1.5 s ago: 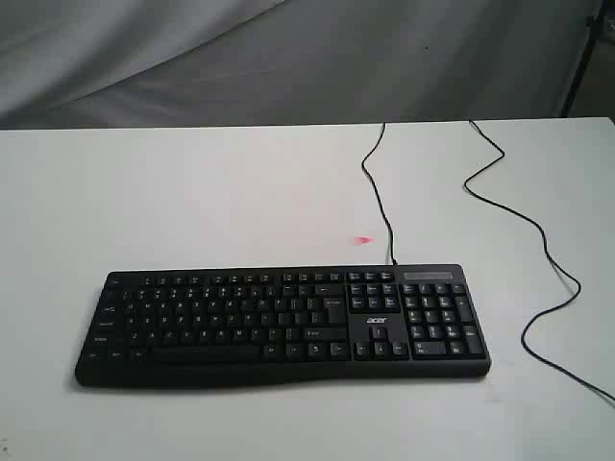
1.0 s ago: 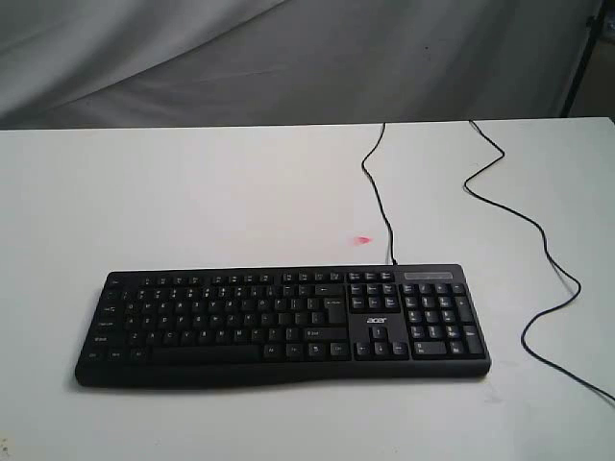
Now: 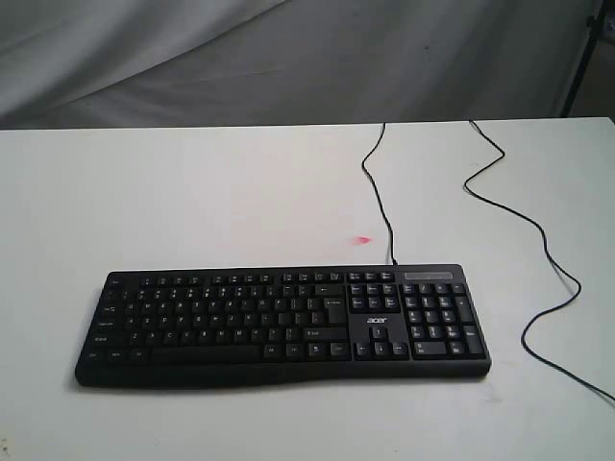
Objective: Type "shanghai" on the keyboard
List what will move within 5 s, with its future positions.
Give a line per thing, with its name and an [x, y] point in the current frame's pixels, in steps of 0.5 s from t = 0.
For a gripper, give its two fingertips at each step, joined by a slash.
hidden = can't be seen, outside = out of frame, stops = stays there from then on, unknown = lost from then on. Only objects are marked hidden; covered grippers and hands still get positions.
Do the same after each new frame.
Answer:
robot's right gripper: outside outside outside outside [433, 73]/[433, 73] [279, 156]/[279, 156] [188, 254]/[188, 254] [158, 274]/[158, 274] [140, 282]/[140, 282] [119, 286]/[119, 286] [107, 290]/[107, 290]

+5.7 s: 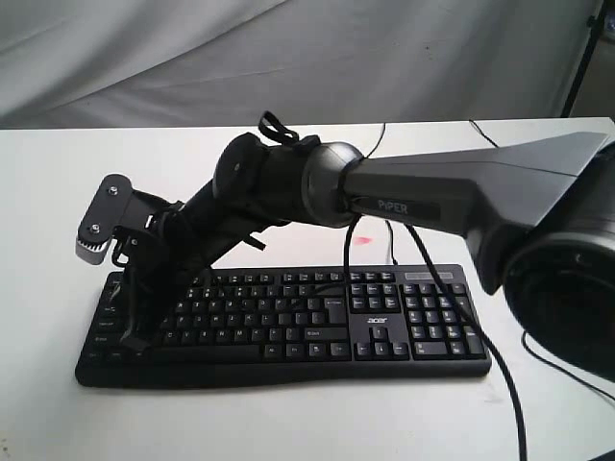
robot's right gripper: [119, 305]/[119, 305] [126, 317]/[126, 317] [134, 319]/[134, 319] [137, 319]/[137, 319] [138, 319]/[138, 319] [139, 318]/[139, 318] [141, 320]/[141, 320] [142, 325]/[142, 325] [129, 305]/[129, 305] [152, 307]/[152, 307] [210, 307]/[210, 307]

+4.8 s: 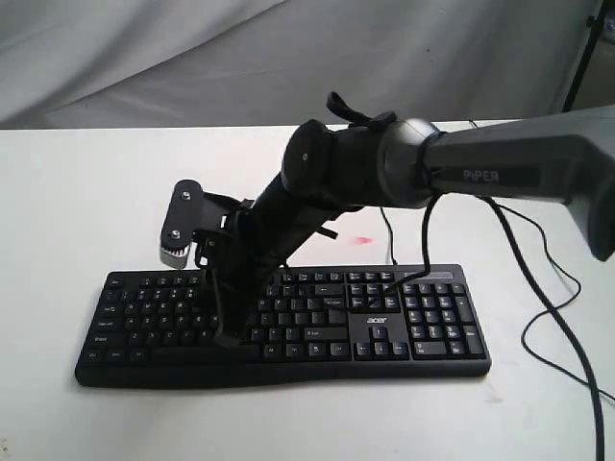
robot's right gripper: [201, 306]/[201, 306] [205, 305]/[205, 305] [206, 308]/[206, 308] [205, 313]/[205, 313] [205, 318]/[205, 318] [205, 318]/[205, 318] [207, 321]/[207, 321] [204, 309]/[204, 309] [168, 322]/[168, 322] [121, 313]/[121, 313] [123, 317]/[123, 317]

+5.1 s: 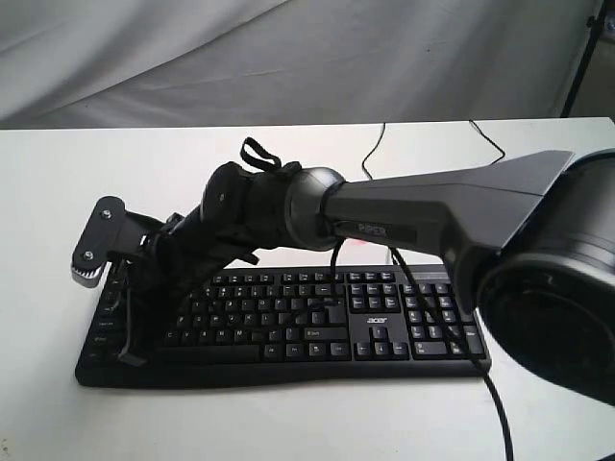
robot's right gripper: [122, 315]/[122, 315] [120, 313]/[120, 313] [123, 320]/[123, 320] [122, 324]/[122, 324] [117, 317]/[117, 317] [122, 321]/[122, 321] [177, 314]/[177, 314] [208, 320]/[208, 320] [211, 326]/[211, 326] [211, 330]/[211, 330] [211, 332]/[211, 332]

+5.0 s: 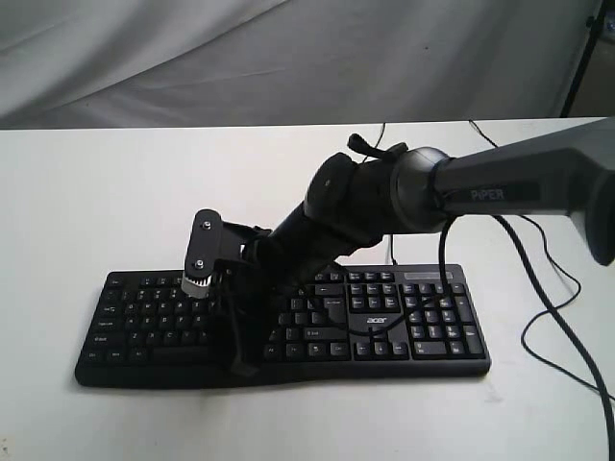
robot's right gripper: [211, 332]/[211, 332] [213, 338]/[213, 338] [206, 322]/[206, 322] [200, 317]/[200, 317] [183, 305]/[183, 305] [179, 318]/[179, 318] [186, 320]/[186, 320] [188, 319]/[188, 319] [190, 317]/[190, 317] [196, 321]/[196, 321] [190, 307]/[190, 307]

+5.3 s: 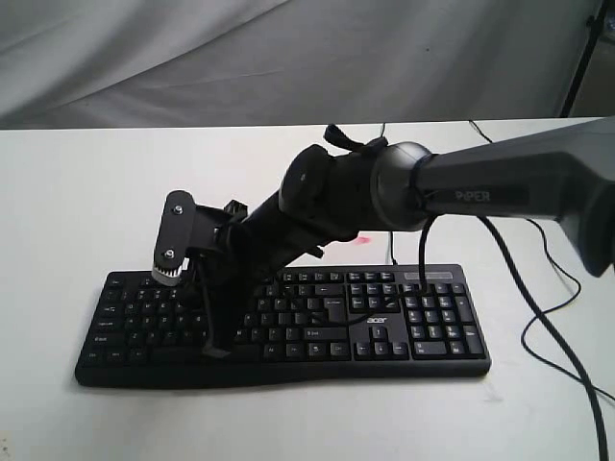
robot's right gripper: [188, 305]/[188, 305] [189, 306]/[189, 306] [202, 305]/[202, 305] [205, 305]/[205, 305] [204, 309]/[204, 309] [204, 311]/[204, 311] [205, 317]/[205, 317] [208, 324]/[208, 324] [202, 308]/[202, 308] [180, 309]/[180, 309] [138, 317]/[138, 317]

